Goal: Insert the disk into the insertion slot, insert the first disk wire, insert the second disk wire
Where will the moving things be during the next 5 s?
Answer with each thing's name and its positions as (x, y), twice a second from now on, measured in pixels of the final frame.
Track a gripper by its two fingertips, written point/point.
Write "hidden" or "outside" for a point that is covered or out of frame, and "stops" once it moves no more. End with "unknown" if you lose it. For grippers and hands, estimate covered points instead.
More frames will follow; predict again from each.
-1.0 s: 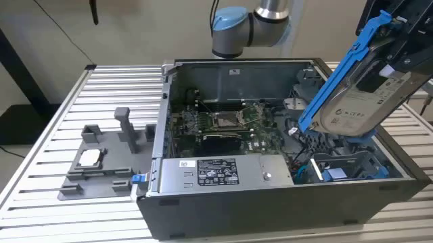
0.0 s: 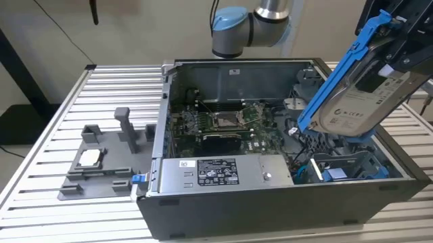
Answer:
hard disk in blue caddy: (370, 84) (374, 86) (378, 88) (381, 91) (385, 93) (387, 97) (387, 99) (385, 103) (382, 110) (379, 116) (376, 119)
gripper: (352, 79)/(362, 90) (352, 80)/(362, 91) (359, 83)/(369, 93) (364, 86)/(375, 96) (368, 89)/(379, 99) (371, 92)/(382, 102) (370, 93)/(381, 103) (368, 98)/(378, 109) (366, 104)/(376, 115) (363, 110)/(373, 120) (361, 113)/(371, 124)

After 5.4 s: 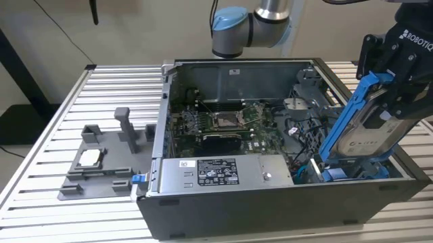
hard disk in blue caddy: (374, 122) (374, 123) (373, 124) (372, 125) (372, 126) (370, 128) (368, 130) (366, 132) (366, 133) stops
gripper: (360, 116)/(369, 127) (359, 116)/(369, 127) (359, 117)/(368, 128) (358, 118)/(368, 129) (357, 120)/(366, 131) (355, 122)/(364, 133) (353, 123)/(361, 134) (350, 125)/(359, 136) stops

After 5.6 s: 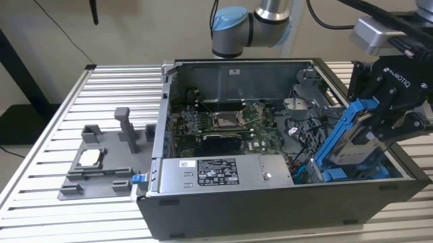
hard disk in blue caddy: (364, 140) (361, 144) (359, 148) (357, 151) (341, 171) (338, 175) stops
gripper: (349, 132)/(357, 143) (347, 135)/(354, 147) (344, 139)/(352, 150) (343, 142)/(350, 153) (343, 138)/(353, 153) (345, 134)/(355, 149) (349, 131)/(360, 146) (351, 127)/(362, 141) (354, 123)/(364, 137) (359, 121)/(370, 134) (359, 120)/(371, 133)

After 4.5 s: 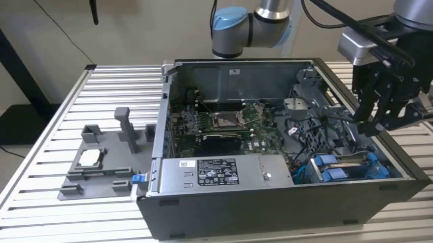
gripper: (359, 121)/(370, 134) (359, 120)/(371, 133) (358, 119)/(370, 132) (359, 121)/(368, 130) (359, 121)/(368, 130) (358, 121)/(367, 130) (358, 121)/(367, 130) (360, 124)/(364, 128) (362, 128)/(366, 132) (364, 133)/(369, 137) (364, 135)/(368, 139)

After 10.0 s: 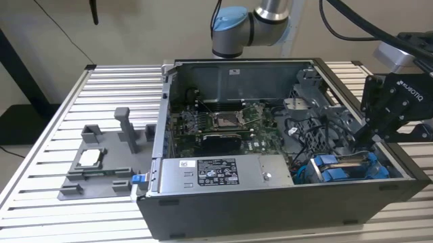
gripper: (360, 140)/(363, 144) (360, 140)/(363, 145) (359, 142)/(363, 146) (360, 143)/(363, 148) (361, 145)/(364, 149) (360, 146)/(363, 150) (360, 146)/(363, 151) (360, 147)/(363, 152) stops

